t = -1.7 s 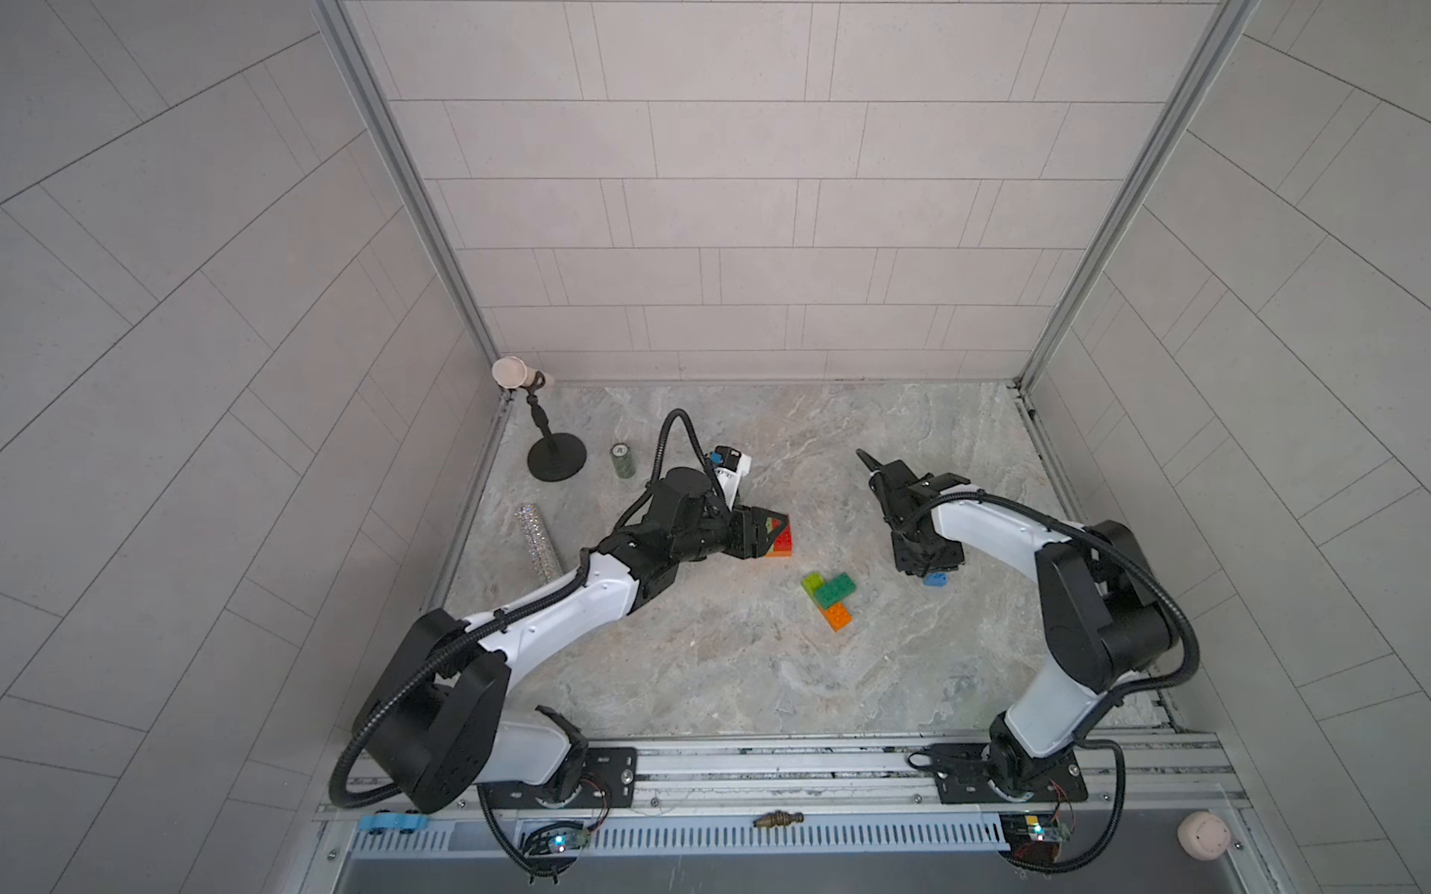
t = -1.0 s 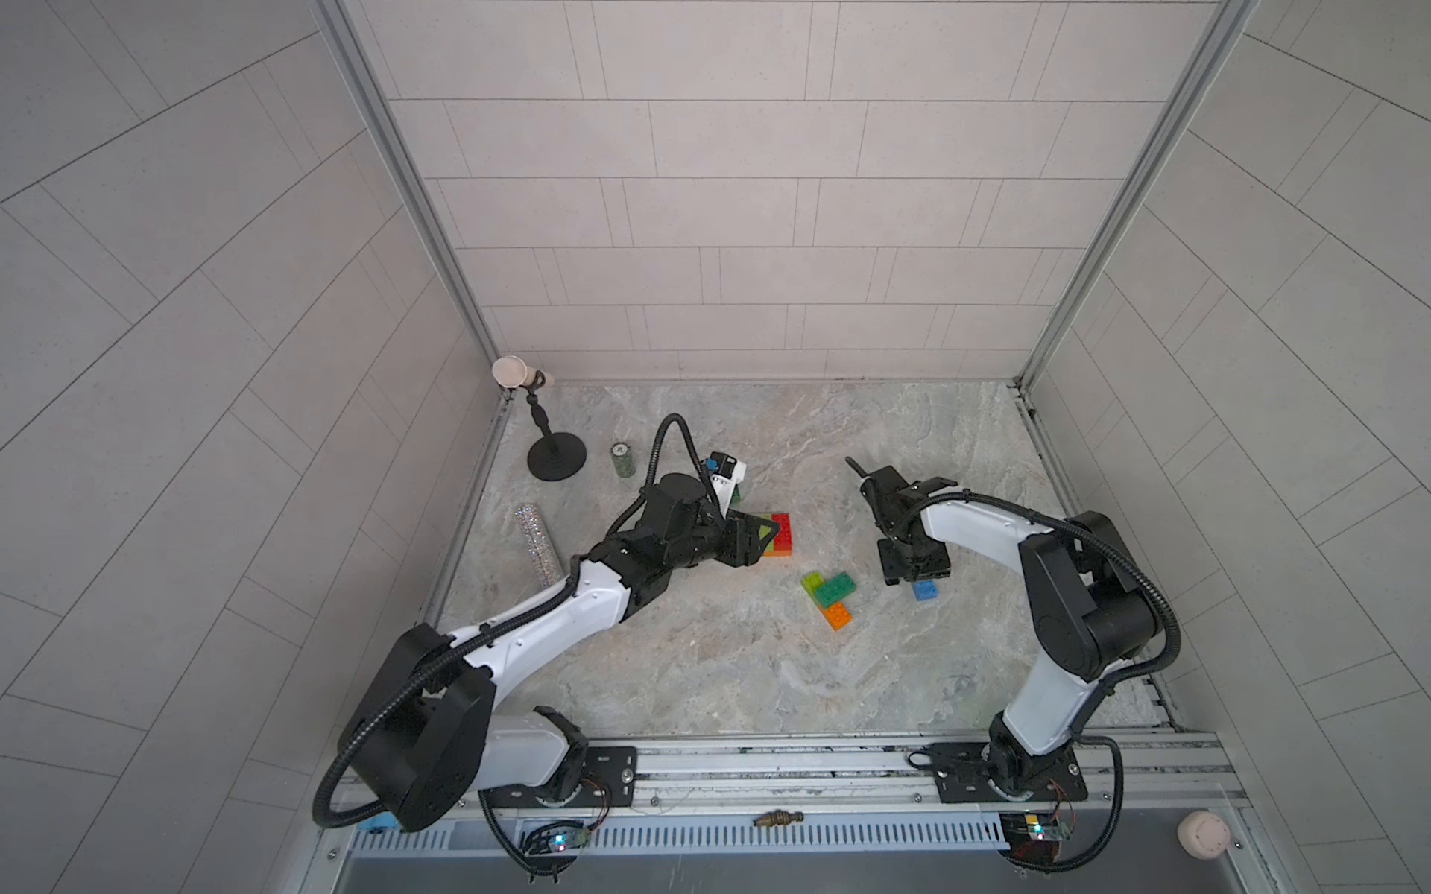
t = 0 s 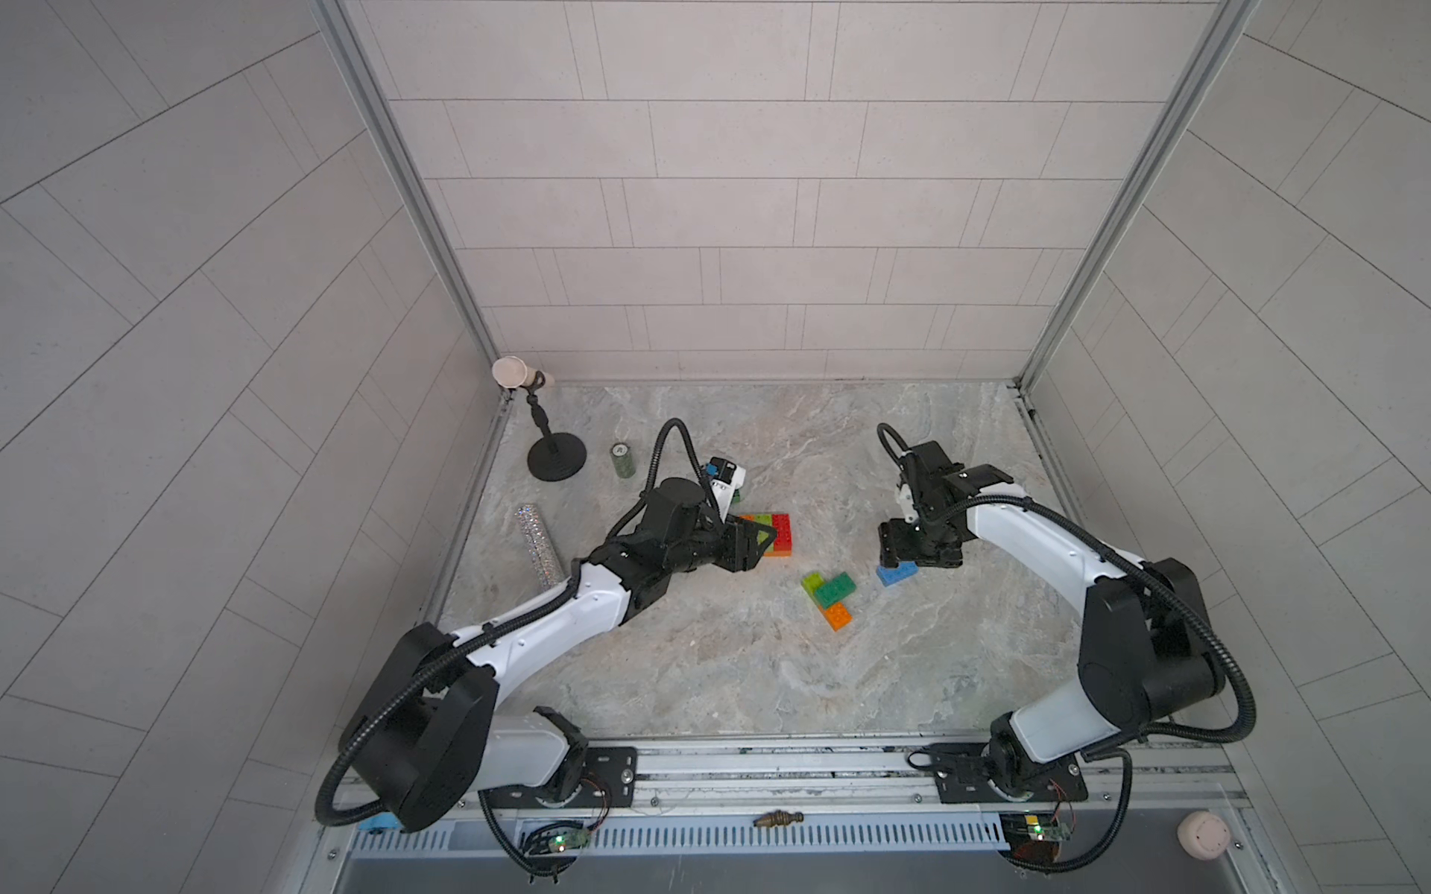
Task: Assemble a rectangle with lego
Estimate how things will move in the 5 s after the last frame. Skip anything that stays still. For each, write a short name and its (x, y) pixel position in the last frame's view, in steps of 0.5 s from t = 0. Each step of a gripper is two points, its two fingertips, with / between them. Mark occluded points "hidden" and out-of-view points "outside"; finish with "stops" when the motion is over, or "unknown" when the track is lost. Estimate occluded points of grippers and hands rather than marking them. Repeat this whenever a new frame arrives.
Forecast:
light blue lego brick: (899, 572) (899, 572) (900, 570) (901, 568) hidden hidden hidden hidden hidden (850, 608) (851, 611)
left gripper: (776, 530)/(765, 554) (773, 534)/(760, 559) (769, 538)/(756, 562) (770, 550)/(756, 575) (772, 563)/(757, 591) (768, 565)/(756, 595) (767, 565)/(756, 594) (766, 563)/(755, 592) (764, 562)/(753, 591) (763, 561)/(752, 590) (751, 532)/(741, 561)
right gripper: (886, 563)/(921, 561) (883, 569)/(918, 560) (882, 570)/(918, 558) (893, 572)/(927, 562) (891, 588)/(922, 577) (862, 609)/(891, 595) (840, 616)/(869, 600) stops

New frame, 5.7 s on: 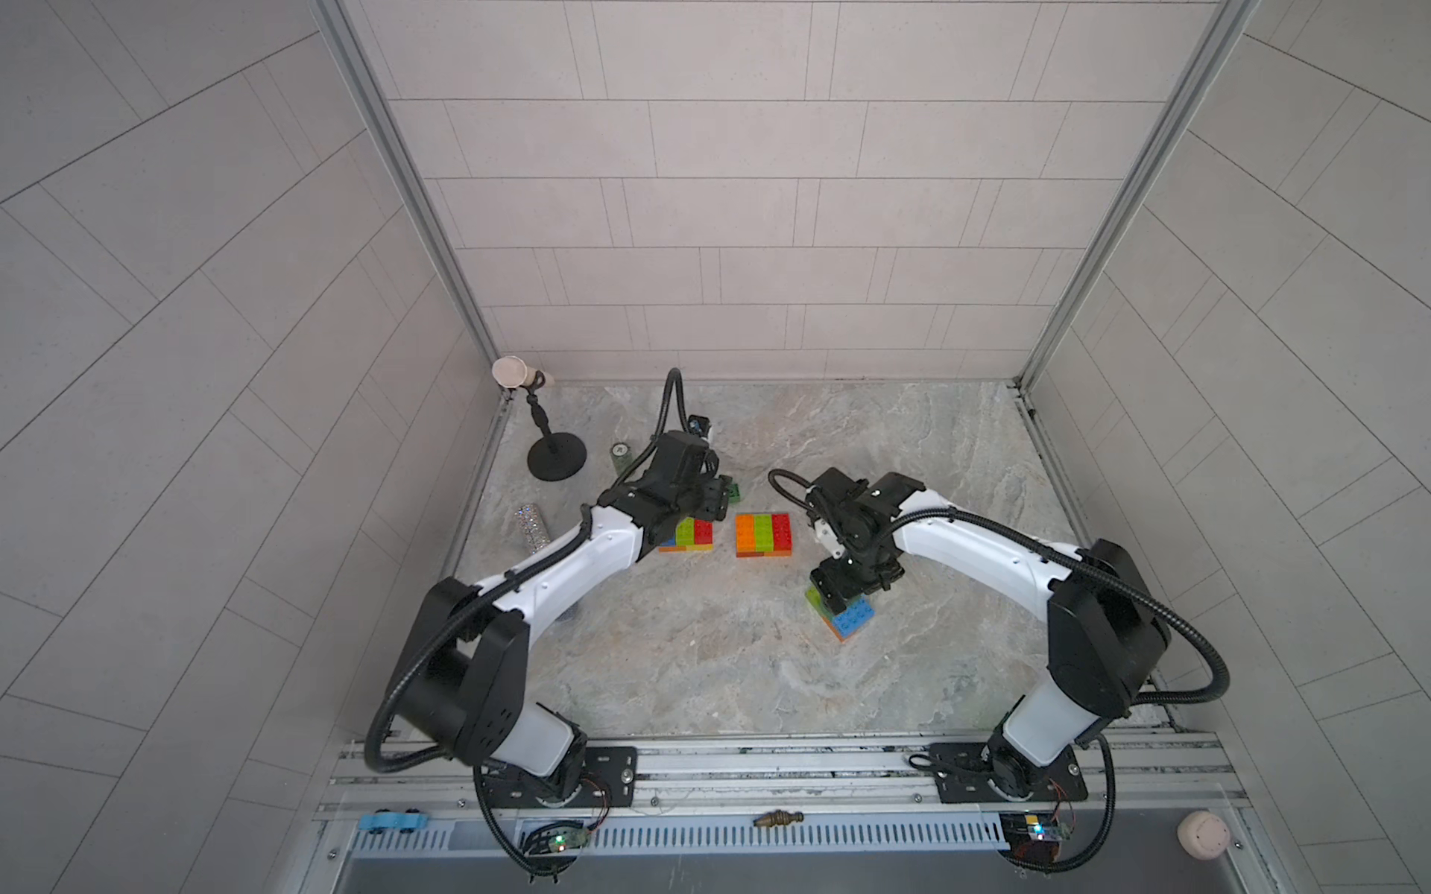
green lego brick: (722, 494) (722, 494) (722, 494) (729, 489) (763, 443) (796, 430) (816, 447) (814, 460) (825, 465) hidden (919, 561)
left gripper: (731, 481)/(724, 510) (747, 481)/(717, 491) (749, 487)/(716, 495) (752, 483)/(715, 489) (780, 429)/(757, 445) (810, 410)/(793, 434) (825, 429)/(814, 458) (825, 436)/(801, 463) (821, 445)/(801, 467) (771, 443)/(759, 459) (751, 465)/(742, 481)
right gripper: (832, 608)/(865, 590) (841, 557)/(872, 546) (836, 557)/(867, 547) (831, 552)/(863, 544) (812, 507)/(838, 523) (792, 458)/(818, 495) (785, 458)/(816, 492) (791, 454)/(818, 485) (805, 465)/(832, 492) (880, 512)/(911, 513) (899, 563)/(939, 554)

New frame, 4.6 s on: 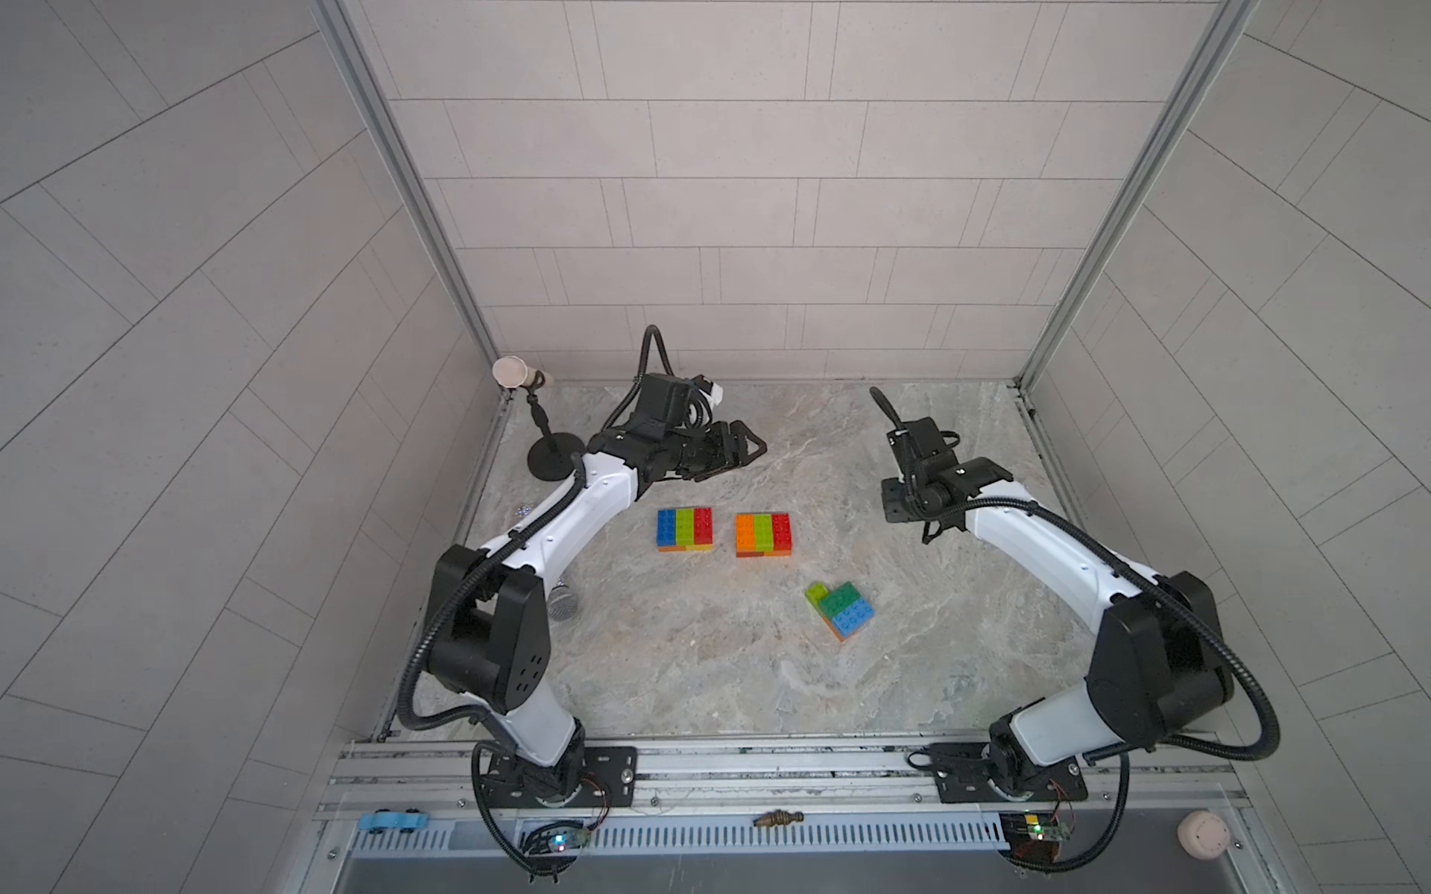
green lego brick: hidden (919, 561) (919, 561) (917, 562) (903, 552) (890, 543) (890, 543) (890, 543) (875, 546) (832, 554) (823, 564)
left gripper: (765, 443)/(754, 458) (751, 465)/(742, 481) (751, 469)/(742, 485) (753, 472)/(744, 489) (764, 493)/(754, 517) (774, 516)/(762, 545) (777, 537)/(763, 566) (775, 533)/(762, 563) (766, 539)/(753, 571) (758, 562)/(746, 593) (756, 568)/(745, 599)
right gripper: (890, 519)/(921, 516) (898, 563)/(939, 554) (892, 560)/(940, 552) (893, 564)/(941, 566) (884, 550)/(925, 551) (876, 538)/(910, 538) (872, 534)/(910, 536) (873, 536)/(911, 536) (860, 543)/(897, 539) (816, 557)/(851, 546) (807, 569)/(841, 555)

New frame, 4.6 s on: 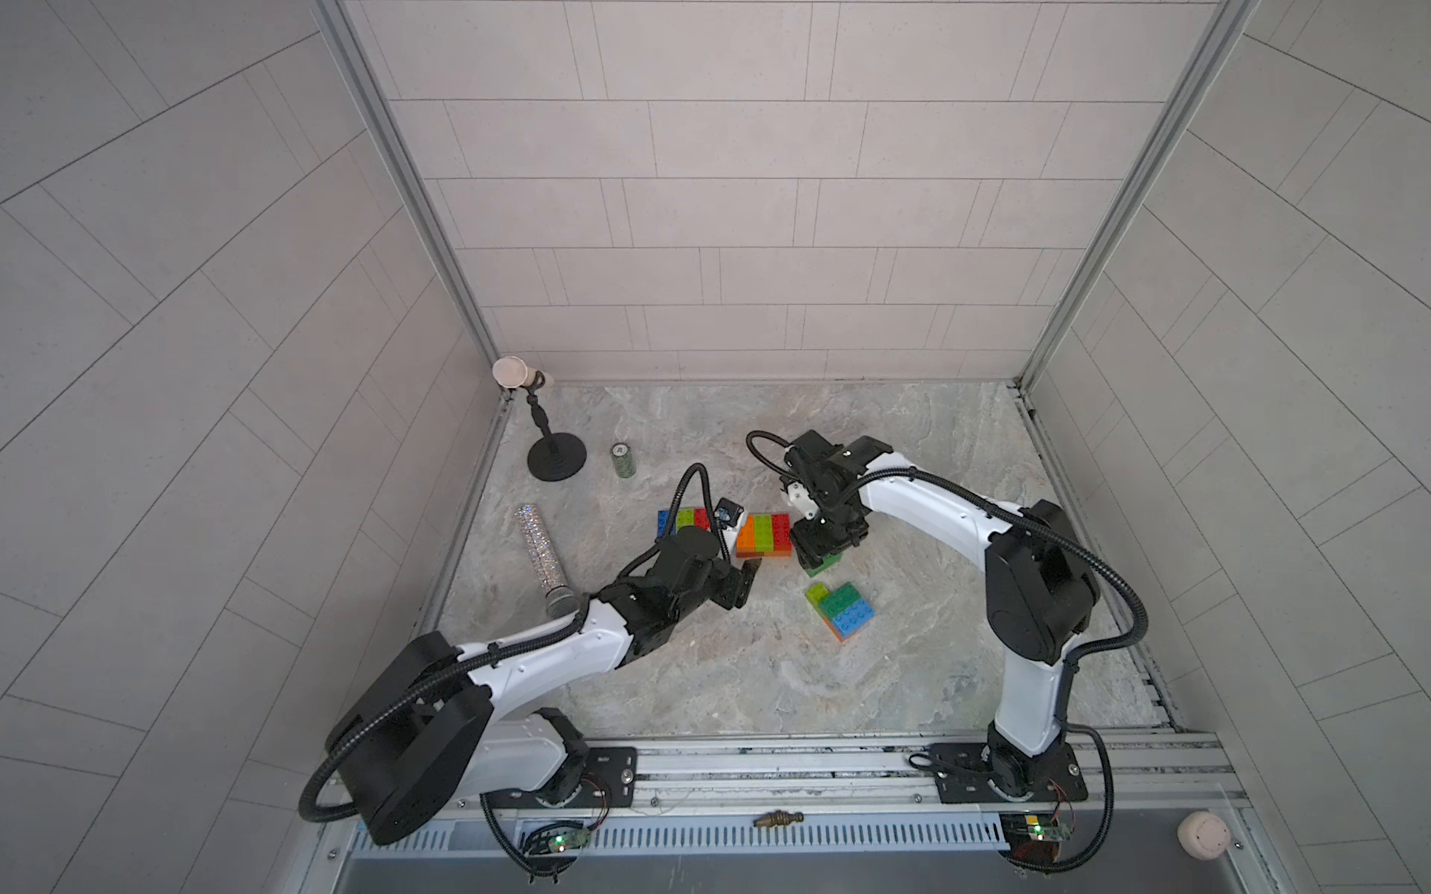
green lego brick: (821, 557) (825, 566) (829, 576) stops
left gripper: (756, 568)/(745, 599) (756, 568)/(745, 599) (756, 568)/(745, 599) (756, 568)/(745, 599) (756, 568)/(745, 599) (749, 559)/(738, 592) (728, 535)/(721, 570) (731, 533)/(724, 569) (759, 540)/(750, 573) (802, 550)/(790, 578) (823, 565)/(811, 590)
right gripper: (805, 561)/(838, 548) (808, 571)/(842, 557) (811, 582)/(846, 567) (814, 591)/(850, 574) (814, 595)/(850, 574) (812, 595)/(845, 574) (805, 592)/(834, 571) (812, 588)/(838, 566) (829, 587)/(852, 576) (846, 589)/(867, 597) (854, 589)/(871, 611)

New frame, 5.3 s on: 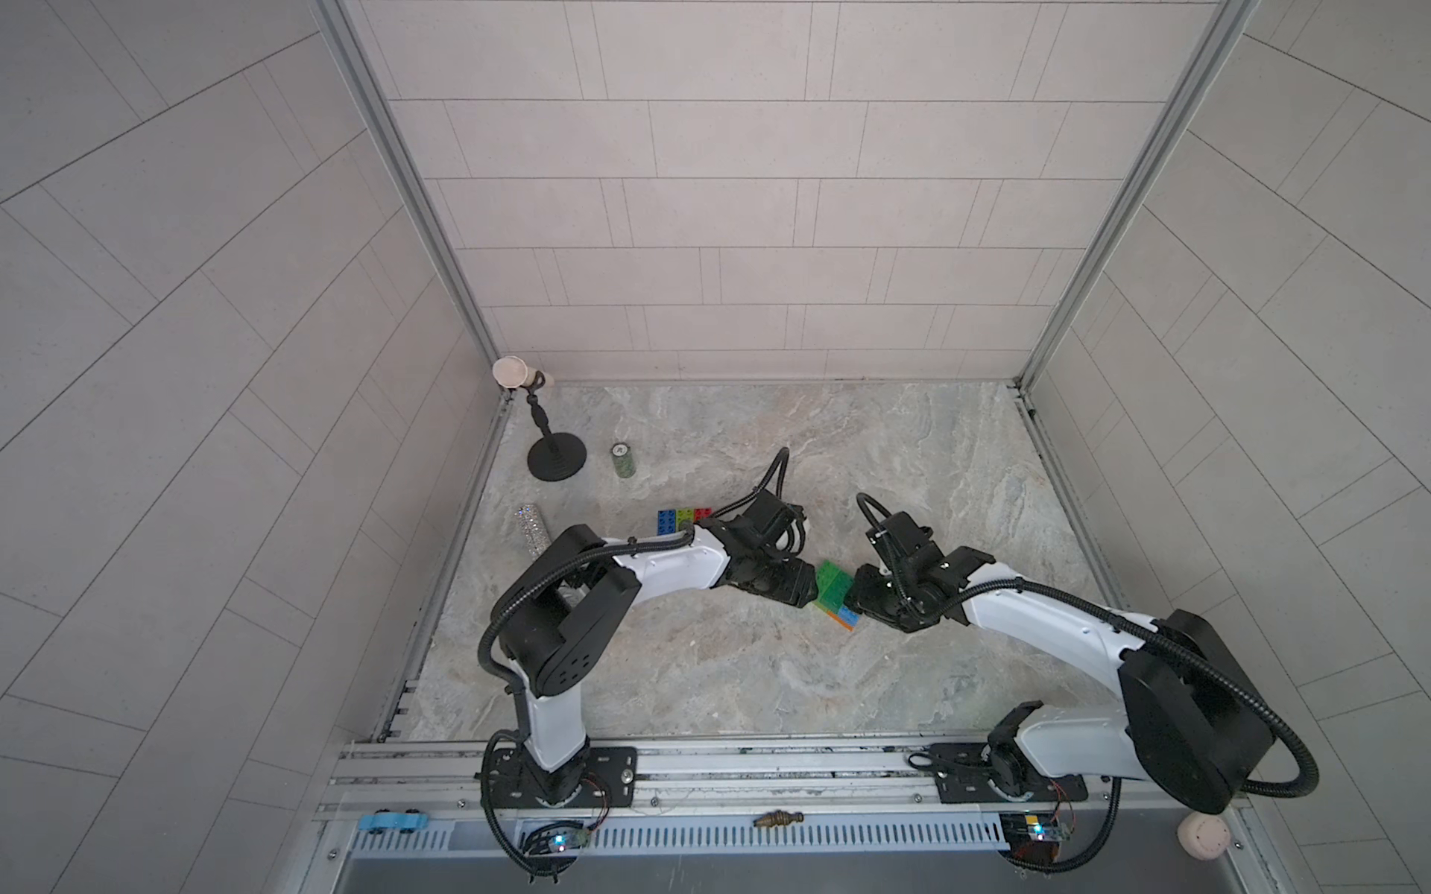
light blue lego brick: (852, 608) (859, 592) (871, 576) (886, 561) (888, 550) (888, 523) stops
green lego brick: (830, 579) (830, 577) (842, 570) (857, 559) (861, 552) (861, 527) stops
lime, teal and orange lego assembly: (836, 597) (843, 588) (855, 576) (871, 564) (874, 554) (874, 530) stops
left gripper: (816, 579)/(807, 603) (825, 574)/(818, 599) (839, 568)/(835, 593) (853, 560)/(849, 587) (859, 557)/(856, 581) (861, 539)/(863, 561) (861, 532)/(863, 557) (778, 541)/(765, 574) (640, 510)/(592, 518) (615, 510)/(538, 526) (610, 503)/(532, 523)
right gripper: (850, 588)/(863, 612) (854, 574)/(863, 597) (867, 559)/(873, 582) (882, 549)/(888, 574) (886, 548)/(890, 570) (886, 523)/(890, 543) (886, 516)/(897, 539) (944, 532)/(975, 552) (950, 539)/(983, 550) (927, 528)/(963, 539) (923, 526)/(959, 537)

